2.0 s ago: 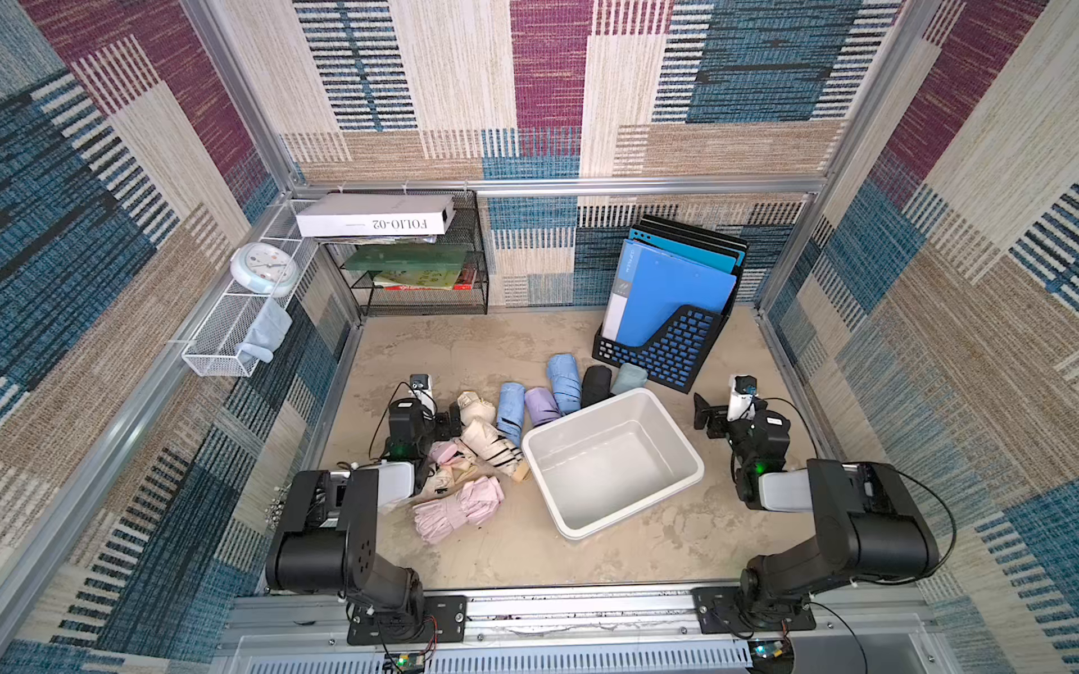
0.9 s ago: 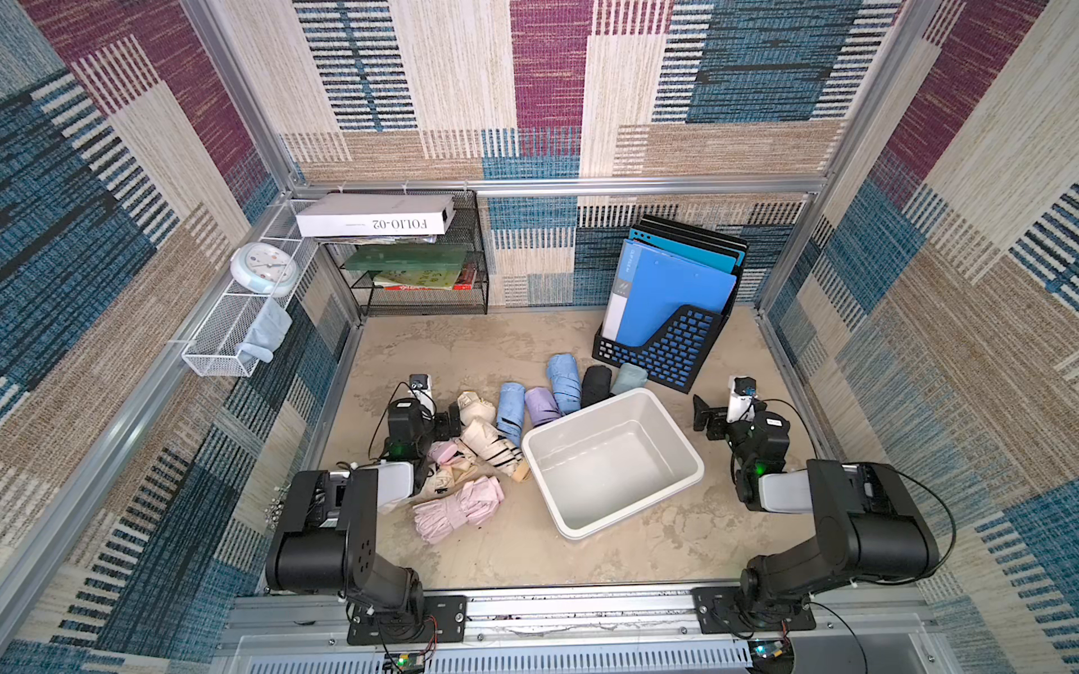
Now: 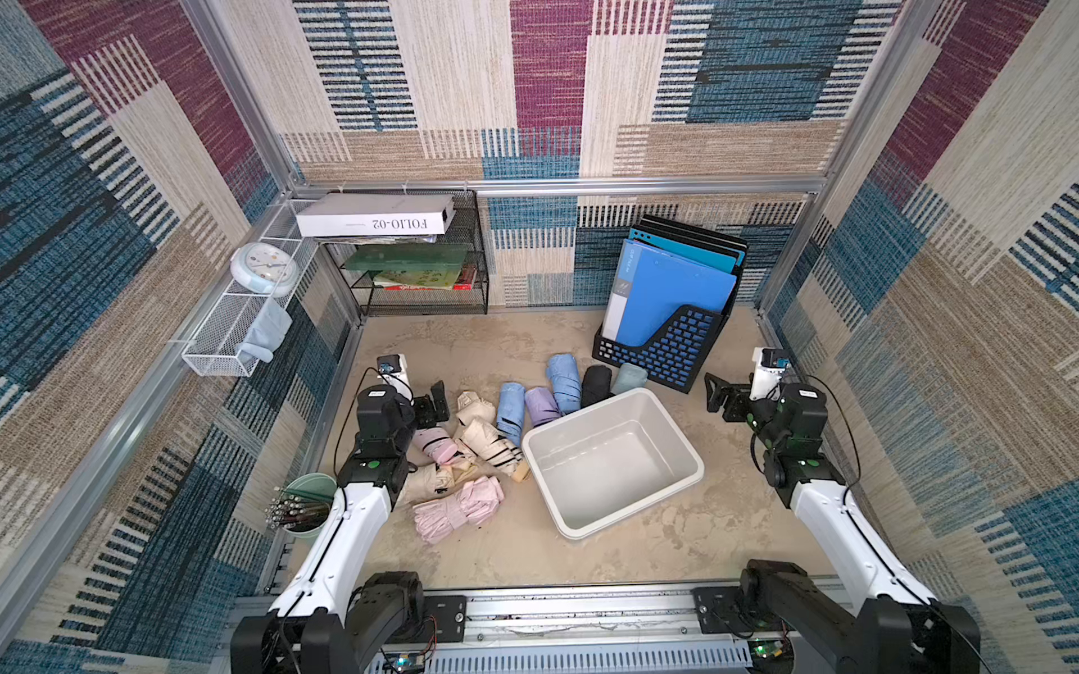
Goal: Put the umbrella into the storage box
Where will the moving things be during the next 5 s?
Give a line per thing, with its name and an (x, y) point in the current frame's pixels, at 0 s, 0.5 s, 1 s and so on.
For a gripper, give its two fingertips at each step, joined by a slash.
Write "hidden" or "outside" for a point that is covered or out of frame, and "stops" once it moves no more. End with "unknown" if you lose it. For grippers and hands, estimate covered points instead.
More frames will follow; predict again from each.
pink umbrella with black stripes: (438, 448) (438, 448) (438, 448) (435, 447) (432, 443) (433, 420) (491, 374) (561, 393) (580, 416) (584, 429) (585, 432)
robot's left gripper: (396, 390)/(442, 384) (399, 430)/(440, 407) (405, 444)/(441, 418) (412, 451)/(439, 430) (418, 443)/(435, 429) (421, 412)/(439, 399) (482, 368)/(505, 373) (552, 382)/(562, 408) (582, 402)/(579, 429) (587, 412)/(579, 437) (589, 414)/(581, 438)
robot's right gripper: (707, 374)/(750, 375) (693, 389)/(725, 397) (688, 395)/(719, 405) (688, 394)/(718, 404) (689, 393)/(718, 404) (688, 380)/(715, 390) (692, 362)/(719, 373) (674, 344)/(696, 352) (617, 391)/(639, 391) (590, 426)/(611, 420) (578, 444)/(595, 437)

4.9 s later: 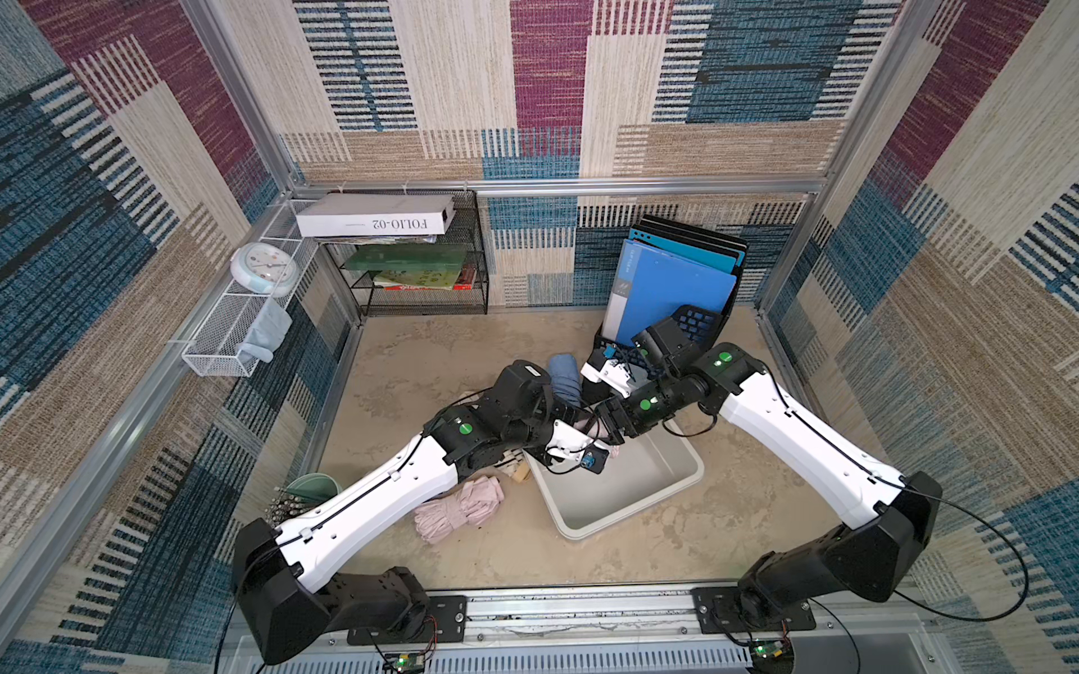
pink umbrella with black stripes: (585, 431) (585, 433) (587, 443) (597, 463) (581, 473) (572, 481) (577, 489) (584, 485) stops
robot's left gripper: (589, 414)/(580, 439) (588, 417)/(579, 442) (578, 397)/(568, 451) (516, 395)/(554, 442) (493, 468)/(531, 456) (521, 479)/(544, 460) (536, 472)/(547, 462) (547, 465)/(558, 455) (495, 457)/(523, 436) (438, 457)/(469, 434) (460, 467)/(498, 470)
robot's right gripper: (578, 443)/(596, 435) (582, 447)/(591, 442) (587, 454)/(595, 452) (599, 476)/(608, 476) (583, 490)/(593, 491) (574, 492)/(585, 493) (561, 487)/(585, 486) (585, 464)/(611, 462) (600, 445)/(628, 442) (566, 437)/(587, 414) (566, 437)/(585, 411)

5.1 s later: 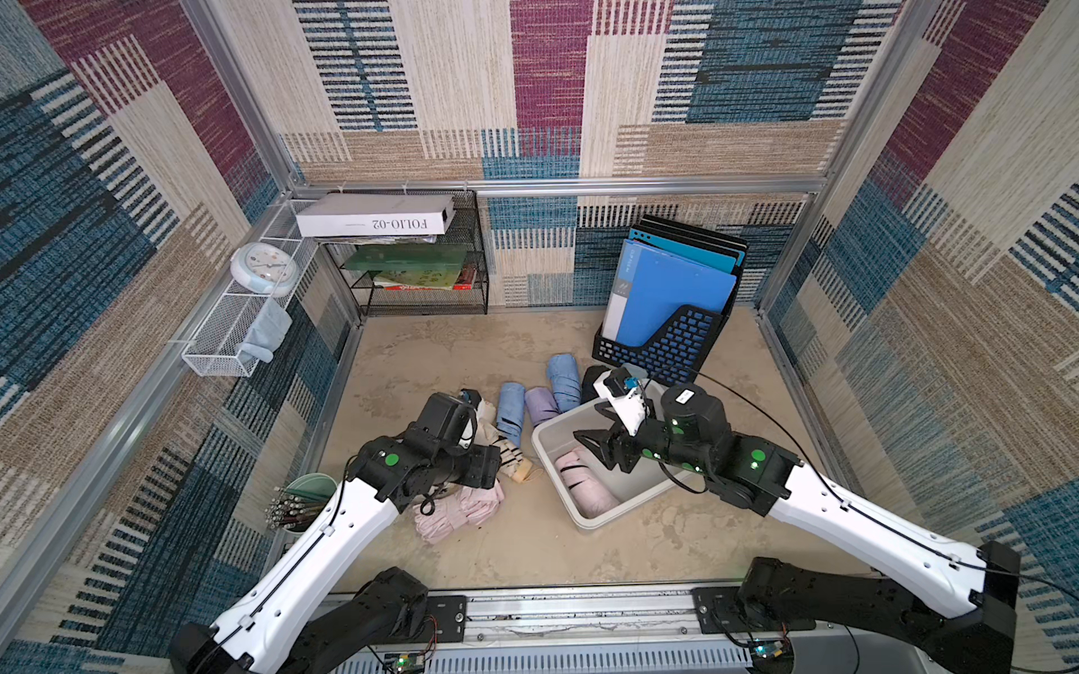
crinkled pink umbrella: (459, 509) (459, 509) (459, 509) (459, 509) (462, 503) (481, 476) (500, 449) (513, 427) (520, 413) (525, 404) (528, 398)
robot's left gripper: (461, 456)/(500, 464) (451, 459)/(478, 491) (446, 497)/(464, 538) (454, 490)/(468, 527) (460, 498)/(467, 519) (466, 481)/(476, 499) (499, 434)/(515, 445) (521, 418)/(536, 429) (527, 402)/(542, 411) (530, 393)/(545, 396) (532, 391)/(548, 393)
robot's right gripper: (574, 434)/(594, 409) (602, 426)/(627, 405) (601, 426)/(627, 406) (606, 426)/(632, 408) (612, 425)/(639, 406) (614, 425)/(641, 407) (594, 419)/(618, 402) (548, 418)/(568, 402) (554, 423)/(573, 403) (540, 443)/(563, 422) (522, 431)/(541, 412)

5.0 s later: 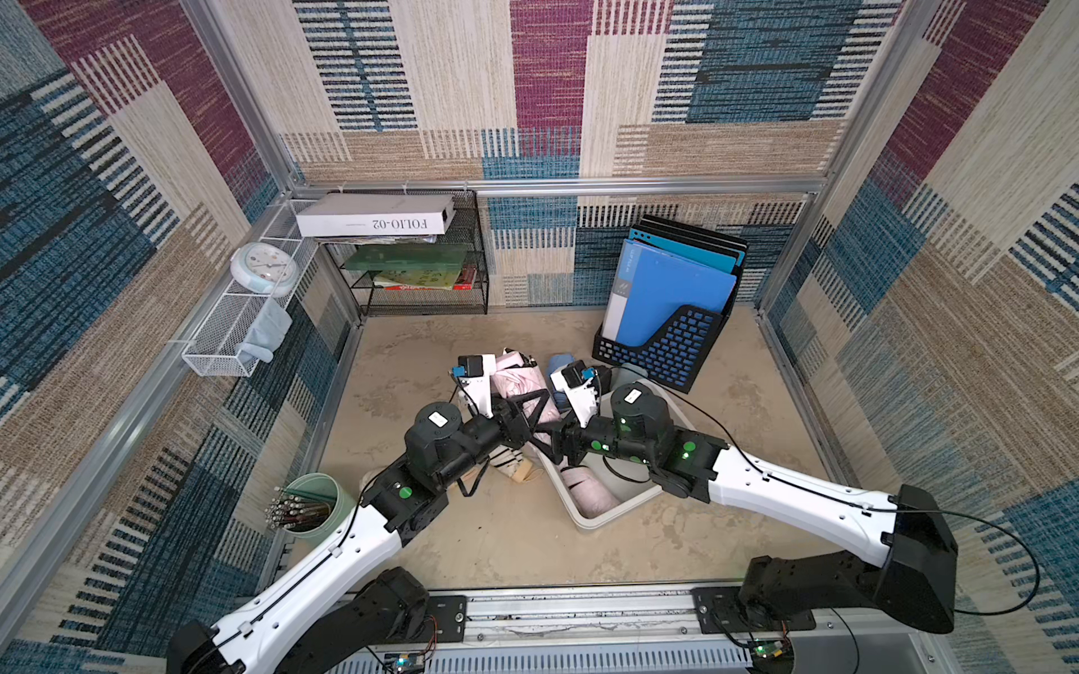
crinkled pink umbrella: (528, 398) (528, 395) (548, 394) (593, 394) (605, 438) (600, 455) (600, 458) (606, 461) stops
robot's left gripper: (532, 391)/(548, 393) (526, 393)/(546, 391) (515, 408)/(544, 399) (517, 456)/(544, 434) (542, 469)/(564, 450) (551, 466)/(562, 455) stops
robot's right gripper: (522, 431)/(541, 412) (522, 427)/(534, 416) (531, 420)/(544, 413) (586, 426)/(600, 419) (604, 467)/(617, 462) (602, 485)/(615, 480) (595, 482)/(619, 476) (605, 465)/(625, 461) (596, 453)/(625, 442) (589, 468)/(612, 447) (592, 458)/(606, 448)

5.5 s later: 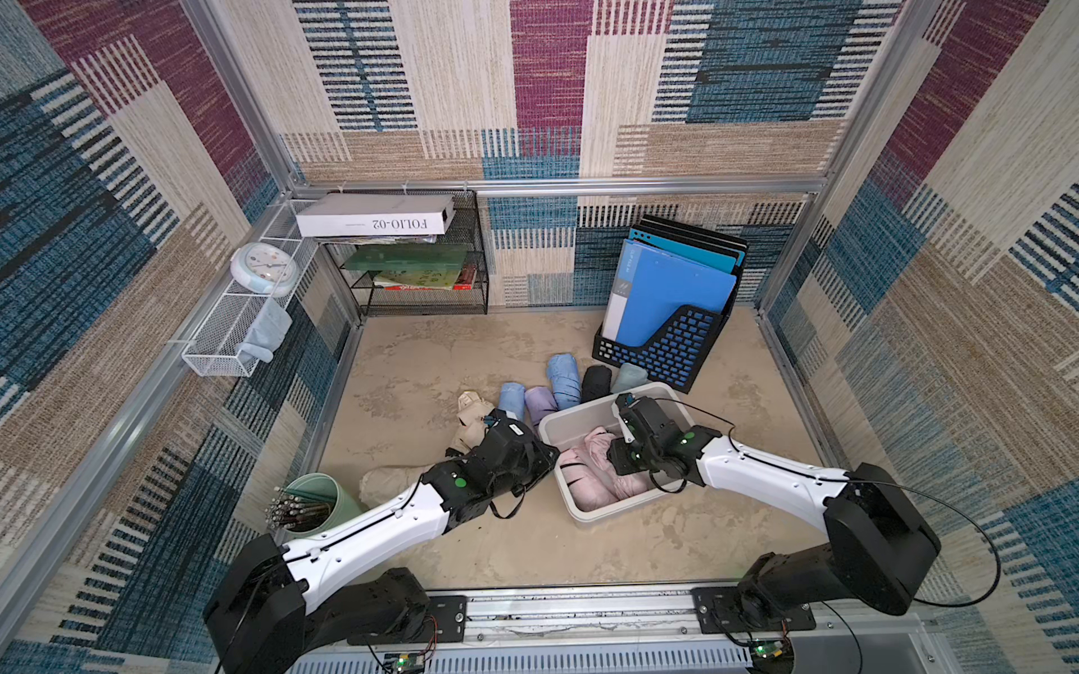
cream umbrella with black stripes: hidden hidden hidden (494, 450) (494, 450) (494, 450) (494, 450) (494, 450) (492, 447) (485, 433) (475, 413)
robot's left gripper: (551, 456)/(557, 451) (546, 454)/(555, 445) (537, 447)/(555, 430) (481, 454)/(508, 430) (446, 463)/(477, 433) (446, 429)/(487, 419) (476, 476)/(506, 447) (485, 466)/(506, 435) (489, 455)/(501, 434) (484, 442)/(492, 425) (475, 415)/(481, 397)
robot's right gripper: (608, 456)/(621, 454) (600, 451)/(623, 451) (607, 448)/(628, 447) (602, 445)/(632, 442) (608, 436)/(639, 429) (607, 438)/(637, 427) (611, 436)/(641, 426) (611, 437)/(641, 427) (612, 435)/(642, 426) (611, 429)/(639, 421) (553, 413)/(577, 409)

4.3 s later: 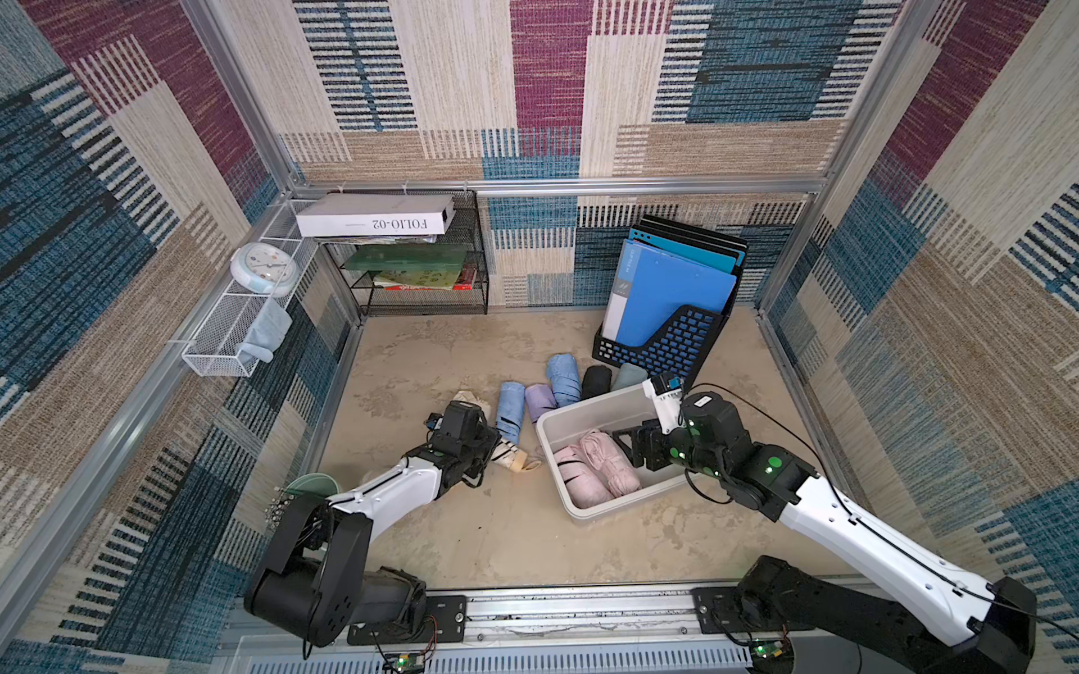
cream umbrella with black stripes: (489, 443) (480, 422) (486, 399) (501, 386) (507, 384) (537, 376) (571, 396) (574, 426) (571, 432) (580, 420) (598, 402)
robot's left gripper: (487, 449)/(497, 432) (473, 428)/(480, 411) (488, 393)/(492, 376) (505, 384)/(509, 367) (509, 387)/(513, 366) (483, 390)/(496, 359) (505, 357)/(536, 400) (558, 405)/(559, 467) (563, 423)/(561, 460) (564, 440)/(563, 458) (589, 419)/(596, 432)
robot's right gripper: (614, 434)/(643, 425) (586, 420)/(612, 415) (532, 401)/(553, 401) (515, 397)/(528, 397) (513, 391)/(519, 392) (537, 382)/(544, 383) (580, 410)/(588, 399) (592, 444)/(594, 429) (589, 444)/(590, 428) (591, 445)/(596, 400) (629, 433)/(652, 399)

